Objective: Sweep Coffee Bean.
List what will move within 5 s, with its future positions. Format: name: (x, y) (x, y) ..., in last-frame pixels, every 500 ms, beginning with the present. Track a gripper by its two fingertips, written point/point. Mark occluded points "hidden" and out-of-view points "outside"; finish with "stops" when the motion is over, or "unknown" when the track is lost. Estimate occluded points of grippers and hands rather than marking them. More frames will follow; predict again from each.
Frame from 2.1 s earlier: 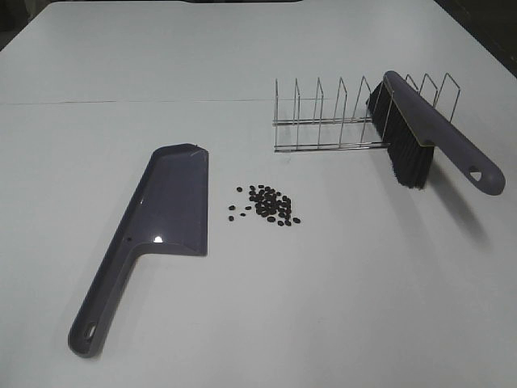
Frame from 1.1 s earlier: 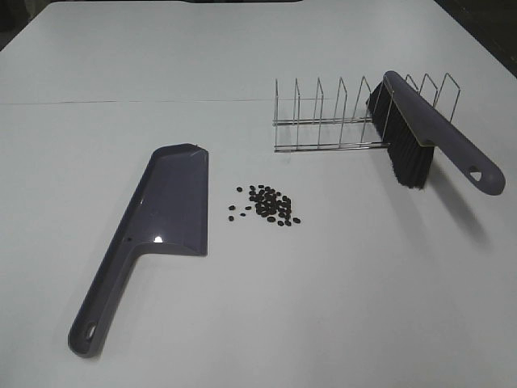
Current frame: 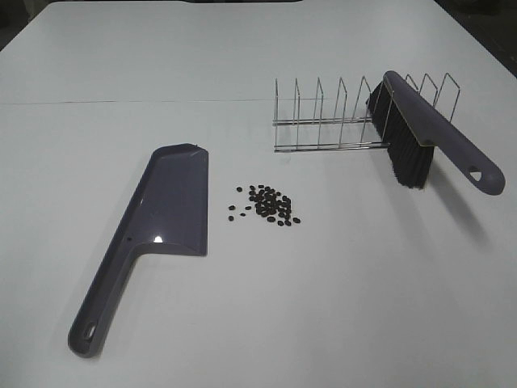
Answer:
left gripper: outside outside outside outside (4, 257)/(95, 247) (47, 261)/(130, 254) (75, 269)/(154, 267) (86, 277)/(156, 278) (100, 277)/(136, 279) (100, 275)/(129, 280) (96, 269)/(124, 276)

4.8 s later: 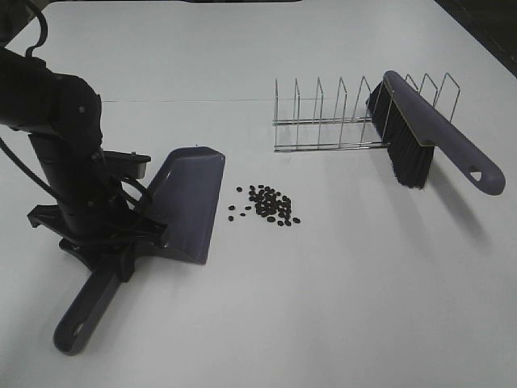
dark purple dustpan: (153, 234) (153, 221) (152, 209) (144, 208) (130, 213) (122, 217) stops
left gripper: (97, 274)/(125, 280) (94, 261)/(121, 268) (92, 248)/(117, 256) (81, 246)/(106, 254) (66, 249)/(90, 258) (57, 252)/(81, 261) stops
right gripper: outside outside outside outside outside outside (456, 55)/(511, 53) (435, 68)/(486, 66) (408, 92)/(453, 91) (393, 108)/(434, 106) (391, 121)/(429, 117)

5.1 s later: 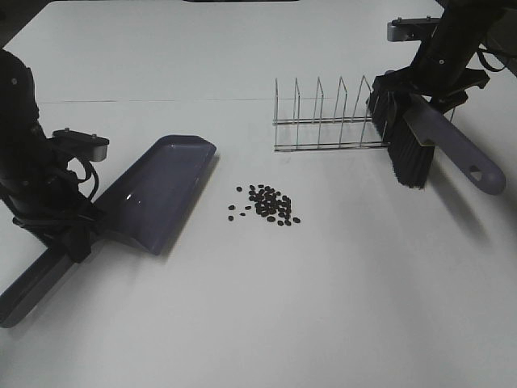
dark purple dustpan: (120, 219) (122, 216) (122, 216) (119, 216) (116, 217) (120, 218) (125, 220) (144, 223) (152, 225) stops
purple brush with black bristles: (426, 134) (426, 134) (431, 137) (444, 92) (469, 65) (479, 104) (486, 153) (433, 180) (374, 196) (316, 207) (273, 206)
pile of coffee beans: (268, 205) (268, 205) (268, 205) (268, 205) (268, 205) (268, 205) (268, 205) (268, 205) (268, 205) (267, 205) (233, 206)
left gripper: (55, 254)/(79, 262) (56, 251)/(81, 259) (57, 251)/(82, 259) (54, 251)/(78, 259) (51, 250)/(73, 259) (54, 248)/(75, 258) (59, 245)/(77, 257) (80, 245)/(97, 259) (88, 246)/(105, 261) stops
right gripper: (392, 124)/(429, 120) (398, 130)/(425, 124) (403, 134)/(427, 129) (419, 91)/(446, 85) (443, 62)/(471, 57) (453, 101)/(484, 97) (461, 151)/(495, 147) (401, 174)/(428, 168) (338, 188)/(363, 181) (279, 200)/(304, 193) (245, 195)/(269, 188)

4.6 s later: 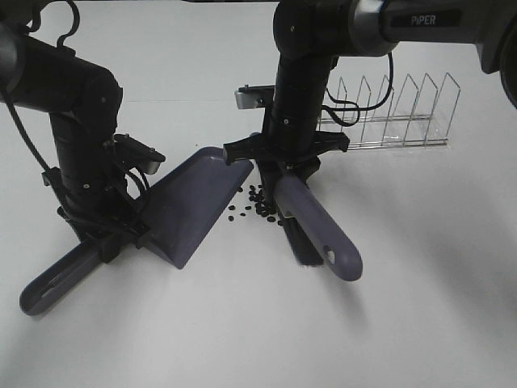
dark purple dustpan: (153, 226) (155, 227) (157, 228) (158, 228) (159, 229) (157, 229) (129, 222) (107, 221) stops
purple brush with black bristles: (303, 208) (266, 205) (229, 203) (243, 162) (265, 115) (290, 73) (364, 118) (420, 171) (429, 182) (412, 181) (416, 168)
pile of coffee beans: (263, 205) (226, 206) (190, 207) (181, 206) (177, 204) (172, 202) (140, 194) (117, 192) stops
left gripper: (90, 247)/(107, 262) (92, 249)/(109, 263) (93, 250)/(110, 265) (94, 251)/(111, 266) (95, 252)/(112, 267) (94, 253)/(112, 267) (70, 255)/(95, 264) (49, 258)/(76, 263) stops
right gripper: (268, 202)/(292, 195) (239, 193)/(263, 187) (209, 183)/(233, 179) (218, 141)/(243, 136) (233, 94)/(260, 88) (250, 53)/(279, 46) (315, 105)/(351, 96) (379, 159)/(414, 151) (395, 166)/(427, 160) (381, 170)/(410, 165) (388, 158)/(416, 153)

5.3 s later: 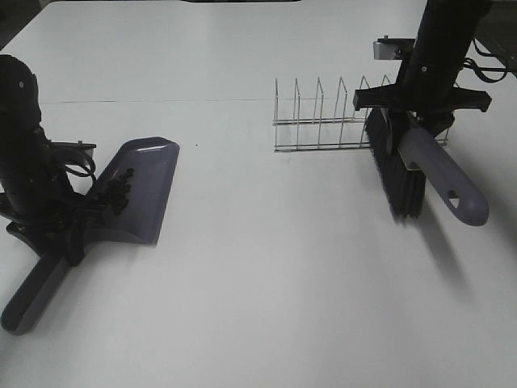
dark purple dustpan: (105, 222) (105, 222) (105, 222) (105, 222) (105, 222) (105, 222) (105, 222) (105, 222) (105, 222) (105, 221) (112, 209)
purple brush with black bristles: (418, 163) (405, 159) (395, 147) (387, 138) (384, 141) (386, 146) (393, 146) (399, 144) (396, 137) stops
left gripper: (47, 259)/(74, 265) (47, 259)/(74, 265) (47, 259)/(74, 265) (47, 259)/(74, 265) (47, 259)/(74, 265) (47, 259)/(74, 265) (47, 259)/(74, 265) (47, 259)/(74, 265) (47, 259)/(74, 265) (47, 259)/(75, 264) (60, 251)/(88, 253)
right gripper: (390, 154)/(418, 150) (381, 152)/(408, 147) (374, 143)/(399, 139) (369, 131)/(396, 128) (368, 128)/(397, 126) (371, 132)/(399, 129) (376, 134)/(404, 130) (374, 132)/(410, 128) (364, 114)/(419, 111) (360, 57)/(426, 58) (375, 59)/(446, 57)

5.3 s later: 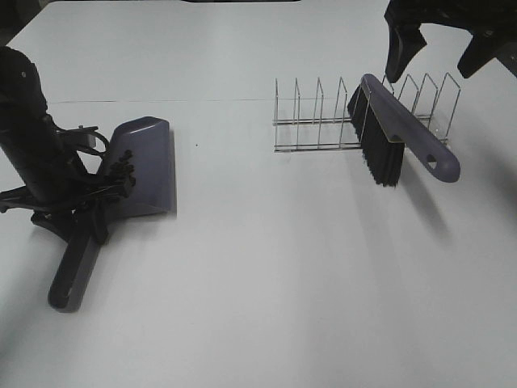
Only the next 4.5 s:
left gripper: (72, 242)/(102, 243) (74, 239)/(104, 240) (71, 237)/(111, 235) (40, 209)/(93, 209) outside outside outside outside outside outside
right gripper: (391, 82)/(464, 78) (417, 105)/(496, 99) (420, 105)/(501, 98) (424, 112)/(506, 105) (458, 150)/(513, 143) (495, 190)/(515, 184) outside outside outside outside

